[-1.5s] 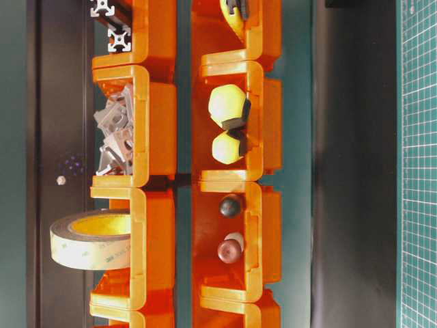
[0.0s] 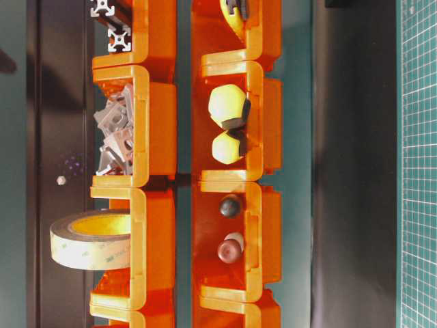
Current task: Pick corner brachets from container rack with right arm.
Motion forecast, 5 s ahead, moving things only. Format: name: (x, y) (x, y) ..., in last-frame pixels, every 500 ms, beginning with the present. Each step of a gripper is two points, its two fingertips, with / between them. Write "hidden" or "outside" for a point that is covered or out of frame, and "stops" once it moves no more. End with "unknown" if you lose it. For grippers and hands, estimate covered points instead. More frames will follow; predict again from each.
grey metal corner bracket: (113, 120) (113, 120) (113, 120) (117, 123) (122, 125) (120, 127) (115, 127) (101, 127) (92, 129) hidden (47, 33)
black two-finger gripper: (16, 67)/(13, 71) (71, 121)/(67, 126) (81, 130)/(77, 135) (108, 126)/(103, 133) (124, 124)/(119, 131) (122, 126)/(117, 131) (116, 124)/(112, 129) (100, 117)/(97, 123) (92, 119)/(89, 125) outside (49, 12)/(42, 20)

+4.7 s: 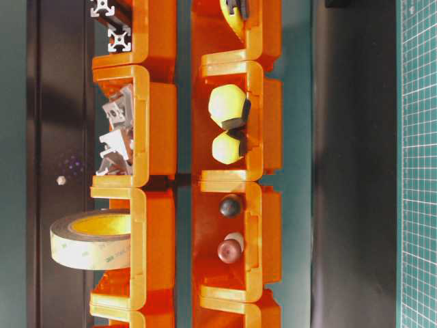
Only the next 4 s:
grey metal corner bracket: hidden (49, 33) (140, 37) (331, 66) hidden (435, 161) hidden hidden hidden
black two-finger gripper: outside (51, 12)/(44, 21) (145, 15)/(136, 26) (365, 51)/(351, 69) (436, 125)/(436, 137) (436, 132)/(434, 142) (425, 126)/(398, 138) (359, 101)/(320, 117) (283, 63)/(263, 89)

